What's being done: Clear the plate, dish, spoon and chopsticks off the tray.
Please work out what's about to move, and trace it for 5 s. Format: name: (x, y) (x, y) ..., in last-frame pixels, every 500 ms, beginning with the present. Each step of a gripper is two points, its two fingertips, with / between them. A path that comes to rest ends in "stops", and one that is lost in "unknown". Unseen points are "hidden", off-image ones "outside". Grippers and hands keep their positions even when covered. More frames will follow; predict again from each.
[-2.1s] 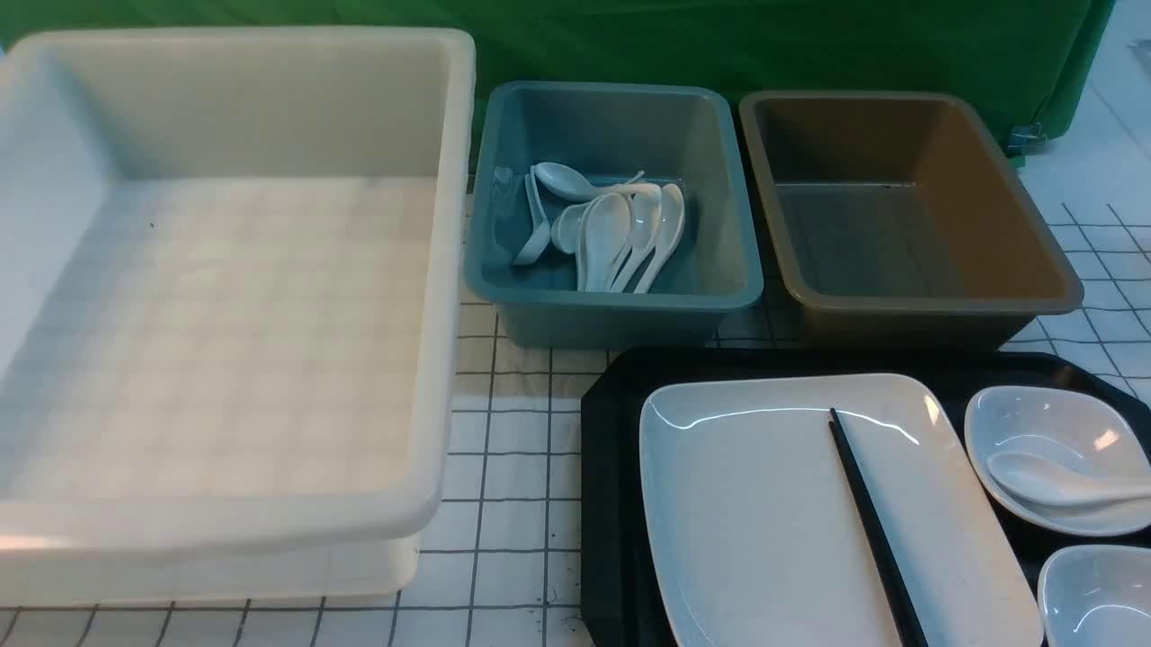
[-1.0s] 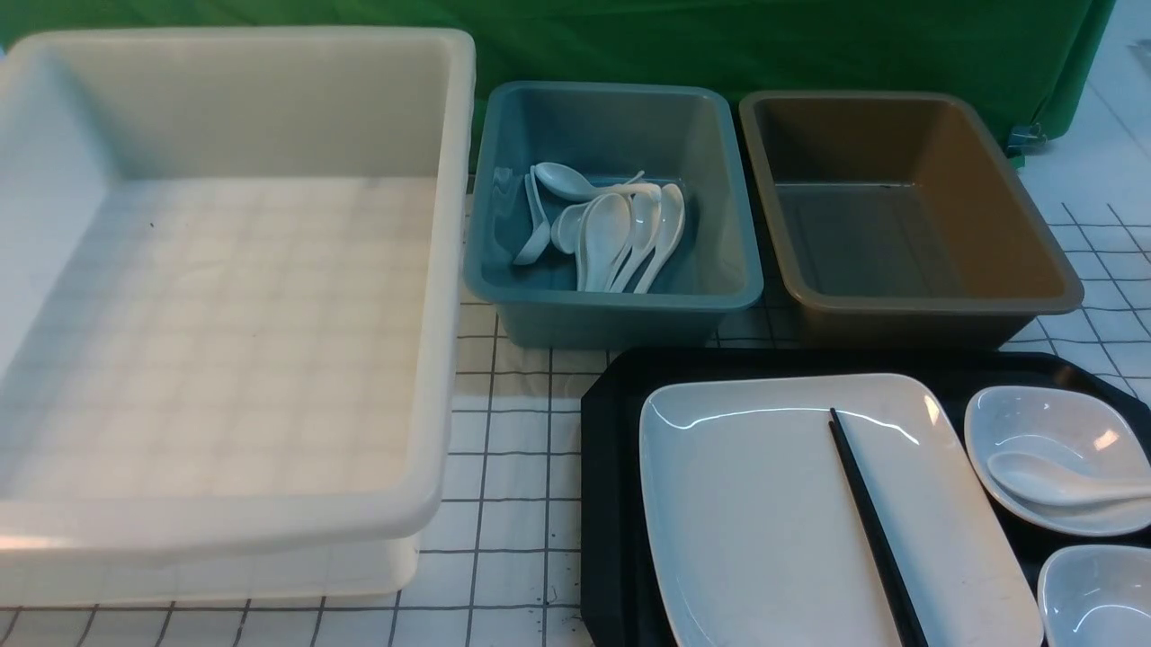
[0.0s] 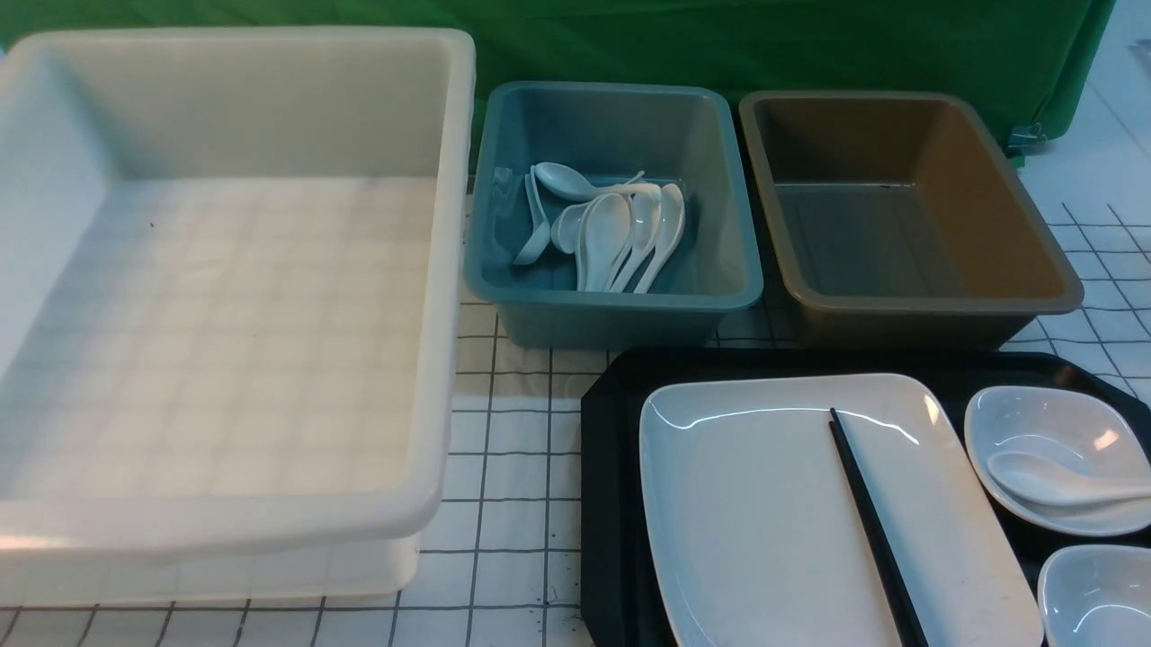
white soup spoon: (1065, 482) (1065, 482) (1065, 482) (1065, 482) (1065, 482) (1064, 476) (1060, 467) (1060, 459) (1057, 415) (935, 222) (706, 84)
robot's right gripper: outside outside outside outside outside outside outside outside outside (1118, 300)/(1128, 273) (689, 153)/(710, 145)

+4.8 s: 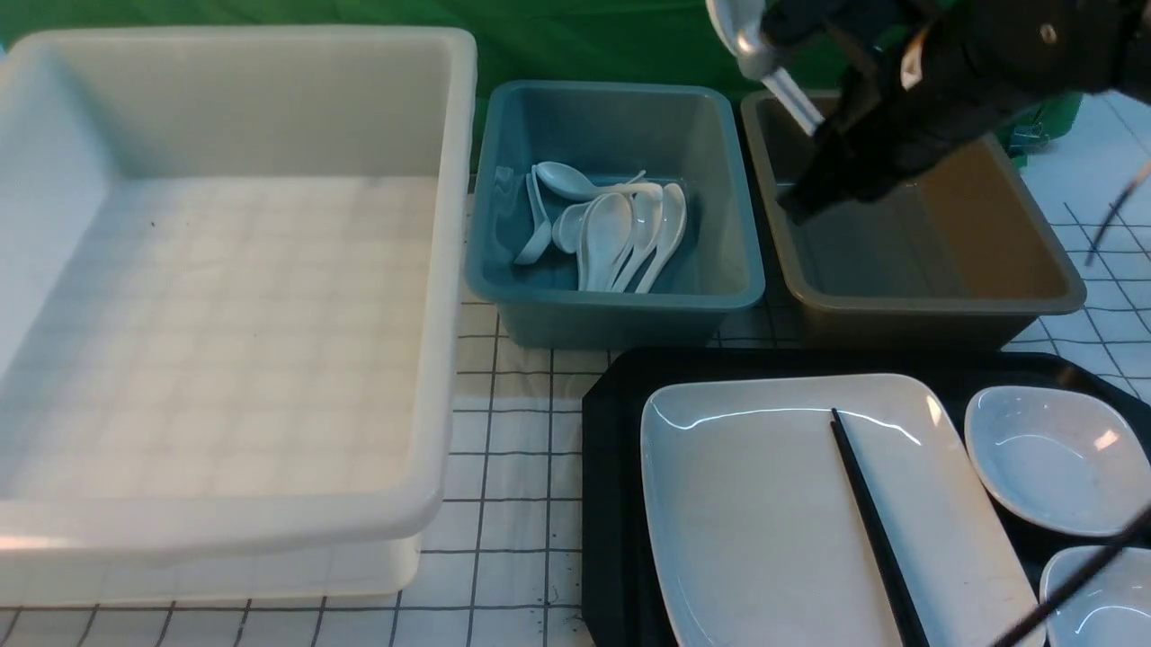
white soup spoon: (757, 54) (628, 129) (602, 226) (602, 246) stops
black chopsticks: (881, 536) (881, 536) (881, 536) (881, 536) (885, 524) (890, 510) (896, 496) (866, 406) (837, 315) (813, 243) (813, 243)
robot's right gripper: (817, 180)/(837, 162) (640, 218)/(664, 214) (677, 194)/(703, 187) (910, 375)/(914, 373) outside (879, 645)/(926, 631) (901, 560)/(925, 552) (898, 205)/(921, 204) (831, 241)/(869, 241) (1037, 179)/(1042, 178) outside/(1094, 645)

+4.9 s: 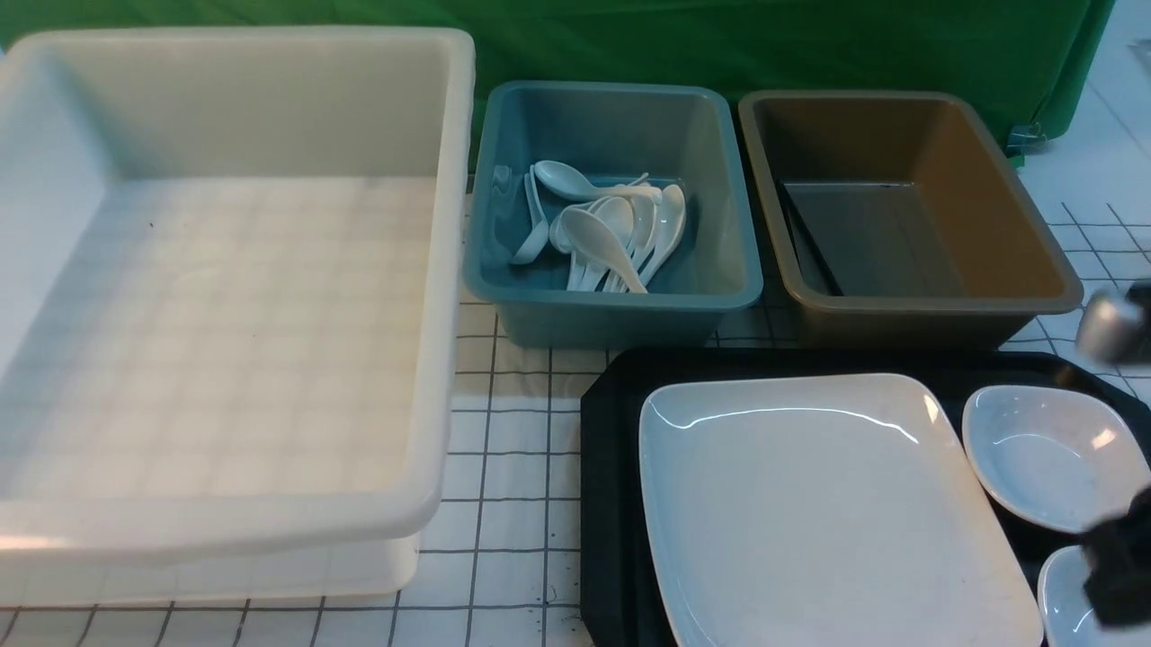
small white dish: (1104, 604) (1104, 604) (1104, 604) hidden (1133, 602) (707, 298) (442, 245) (314, 345) (300, 382) (287, 418) (279, 440)
robot's right gripper: (1103, 570)/(1112, 569) outside outside outside outside (886, 334)/(898, 326) (281, 296)/(286, 280) (327, 384)/(327, 370) (333, 399)/(333, 354) (498, 213)/(500, 207) (1131, 266)/(1136, 263)

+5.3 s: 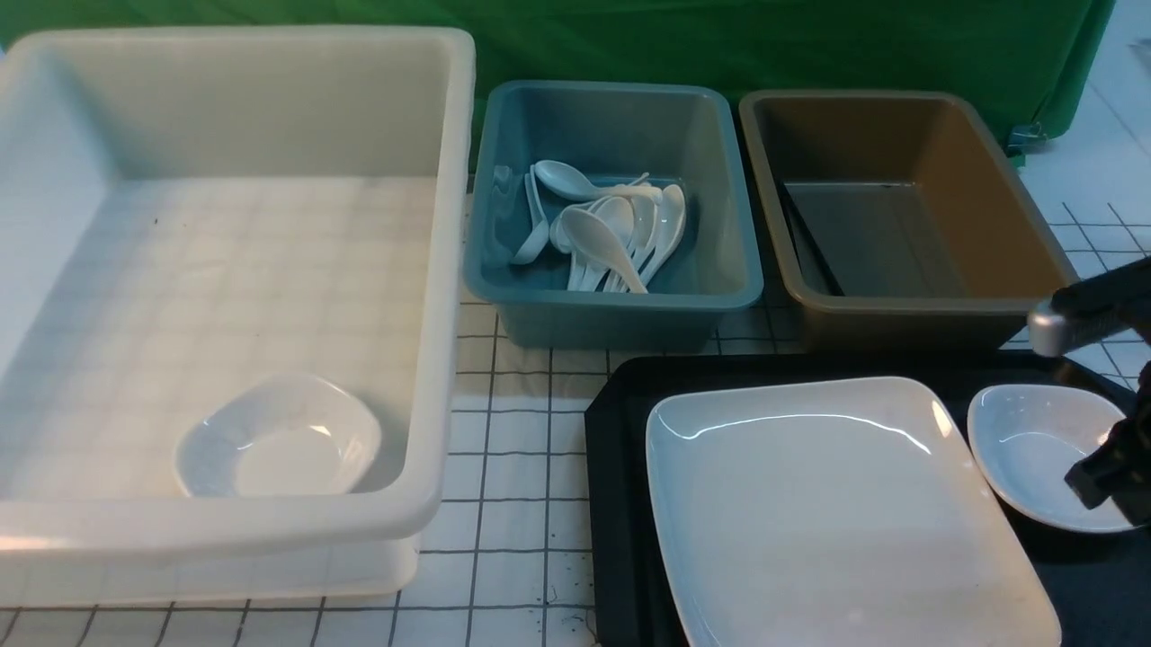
small white dish: (1063, 458) (1068, 459) (1084, 458) (1100, 450) (1030, 290) (493, 226) (264, 328) (266, 376) (265, 408) (264, 435) (264, 435)
robot's right gripper: (1127, 494)/(1149, 484) (1076, 557)/(1096, 515) (1059, 546)/(1075, 504) (1080, 541)/(1091, 517) (1049, 356)/(1056, 346) (373, 247)/(377, 230) (262, 392)/(261, 379) (261, 415)/(260, 368) (324, 323)/(326, 315) (862, 49)/(866, 43) (1073, 462)/(1078, 461)

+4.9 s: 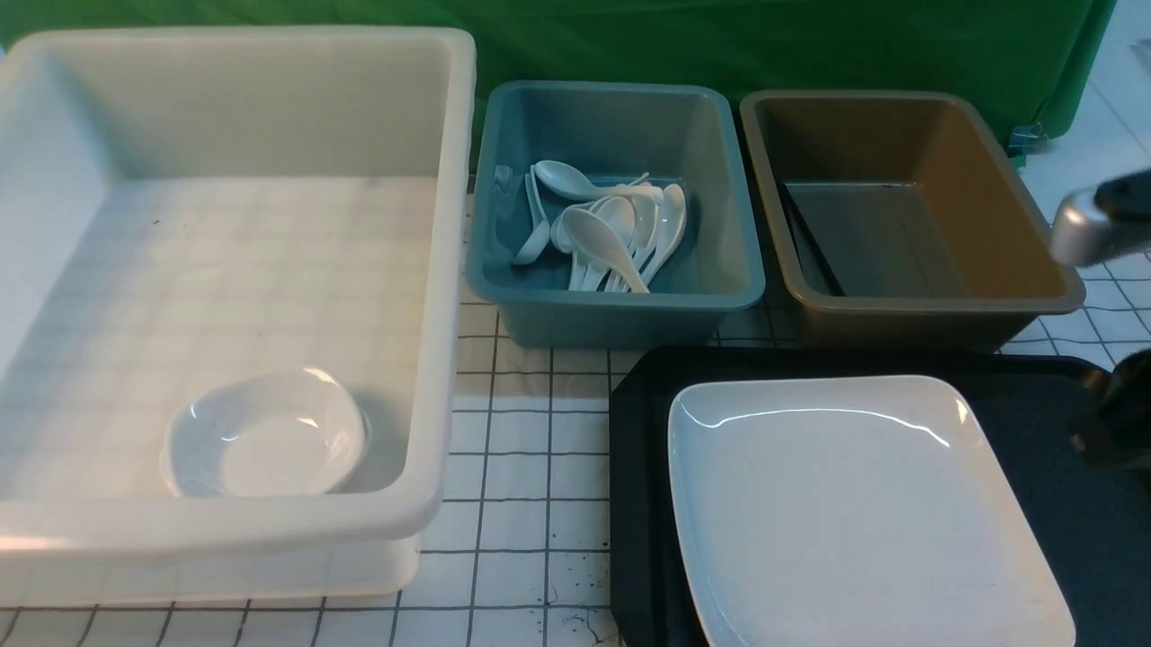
large white square plate: (861, 523) (861, 523) (861, 523) (861, 523) (861, 523) (861, 523) (859, 523) (847, 523) (869, 529) (897, 530) (903, 530)
robot's left gripper: outside outside outside outside outside outside outside (306, 428)/(310, 426) (514, 521)/(549, 512) (694, 604)/(757, 598) (705, 634)/(765, 627)
robot's right gripper: (1089, 433)/(1094, 431) (995, 520)/(999, 521) (1062, 538)/(1085, 545) (1098, 540)/(1102, 541) (1123, 496)/(1127, 497) (1045, 554)/(1049, 553) (1063, 582)/(1085, 585) (1036, 597)/(1064, 604) (1071, 612)/(1086, 616) (1094, 617)/(1109, 623) (1094, 618)/(1109, 624)

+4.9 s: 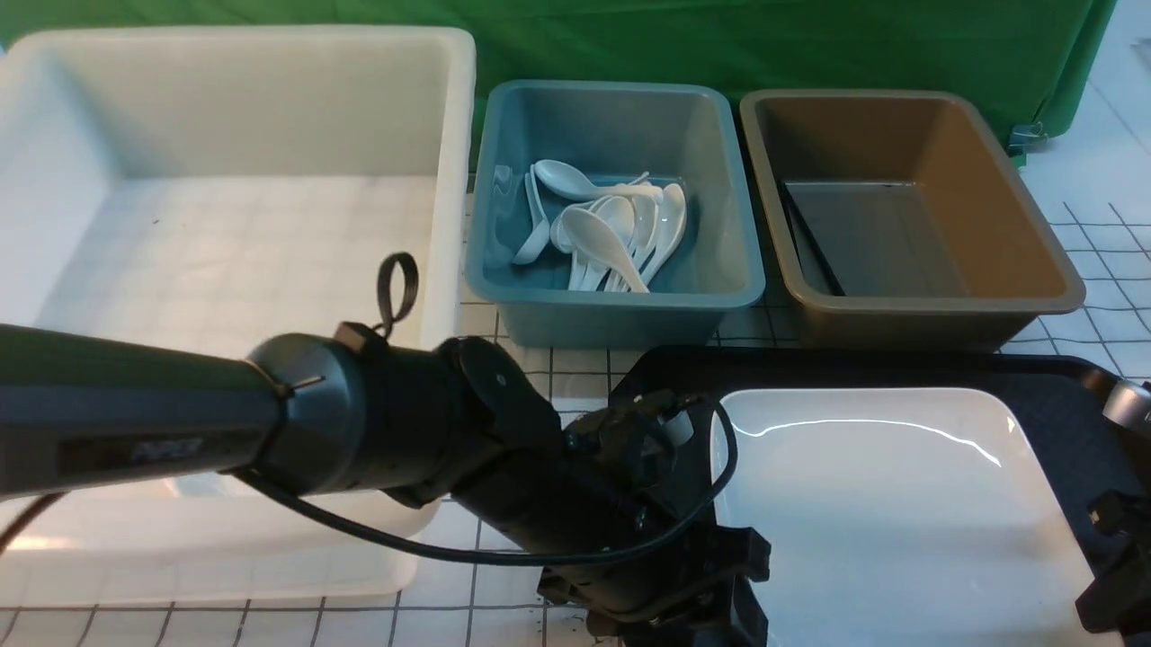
large white square plate: (903, 530) (905, 528) (917, 522) (920, 508) (941, 452) (975, 410) (710, 54) (280, 86) (121, 148) (144, 230) (179, 266)
black tray: (905, 512) (905, 512) (921, 509) (932, 509) stops
robot's left gripper: (703, 631)/(764, 627) (738, 627)/(794, 613) (776, 615)/(830, 603) (795, 607)/(811, 602) (805, 549)/(807, 548) (798, 450)/(800, 450) (519, 86)/(521, 84) outside outside (6, 241)/(8, 240) outside/(31, 259)
robot's right gripper: (1094, 618)/(1109, 624) (1095, 618)/(1110, 623) (1099, 617)/(1115, 622) (1089, 623)/(1104, 628) (1116, 587)/(1132, 591) outside outside outside outside outside outside

